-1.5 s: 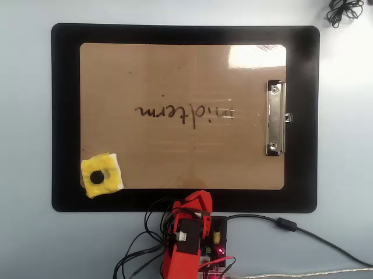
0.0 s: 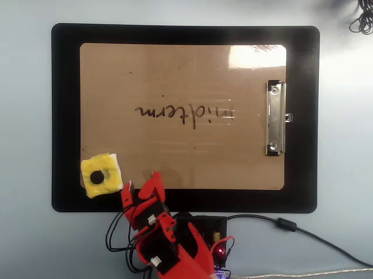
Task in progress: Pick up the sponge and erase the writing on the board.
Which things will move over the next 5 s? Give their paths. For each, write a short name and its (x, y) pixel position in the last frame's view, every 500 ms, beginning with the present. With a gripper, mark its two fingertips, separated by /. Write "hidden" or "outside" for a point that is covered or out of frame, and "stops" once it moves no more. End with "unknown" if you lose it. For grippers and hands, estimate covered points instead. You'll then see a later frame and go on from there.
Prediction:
yellow sponge with black knob: (102, 176) (102, 176) (102, 176) (102, 176) (102, 176) (102, 176) (114, 165) (166, 134) (216, 128) (225, 93) (222, 105)
red robot gripper: (130, 182)/(156, 173) (113, 182)/(135, 169) (97, 182)/(115, 165) (84, 182)/(99, 162) (85, 181)/(101, 160) (88, 178)/(99, 162) (101, 164)/(111, 153) (155, 128)/(167, 123) (210, 116)/(224, 116) (226, 76)/(236, 78) (224, 89)/(234, 91)

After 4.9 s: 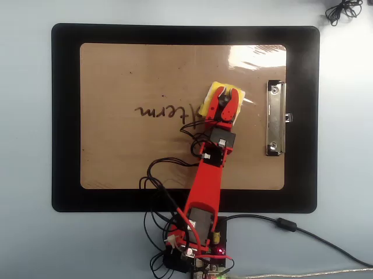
yellow sponge with black knob: (222, 103) (223, 112) (225, 121) (227, 113) (208, 102) (194, 95) (182, 115) (174, 106) (167, 104) (158, 120) (152, 123)
red robot gripper: (224, 87)/(234, 89) (226, 96)/(236, 98) (228, 105)/(238, 108) (230, 97)/(240, 100) (208, 86)/(218, 88) (192, 80)/(202, 81) (180, 99)/(190, 99) (171, 90)/(181, 89) (161, 88)/(171, 87) (150, 106)/(162, 104) (144, 110)/(155, 107)

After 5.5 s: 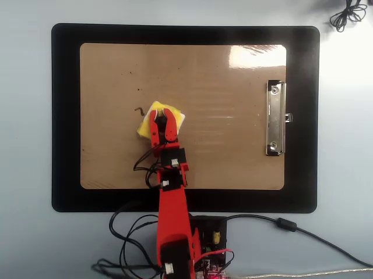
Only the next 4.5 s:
yellow sponge with black knob: (161, 123) (154, 115) (143, 131) (132, 137) (121, 143) (114, 154) (106, 166) (100, 175) stops
red robot gripper: (154, 110)/(165, 109) (146, 103)/(157, 101) (133, 119)/(145, 115) (121, 126)/(132, 121) (109, 133)/(120, 127) (99, 144)/(111, 137) (89, 156)/(101, 148) (90, 168)/(102, 159) (130, 181)/(141, 175) (170, 195)/(180, 191)

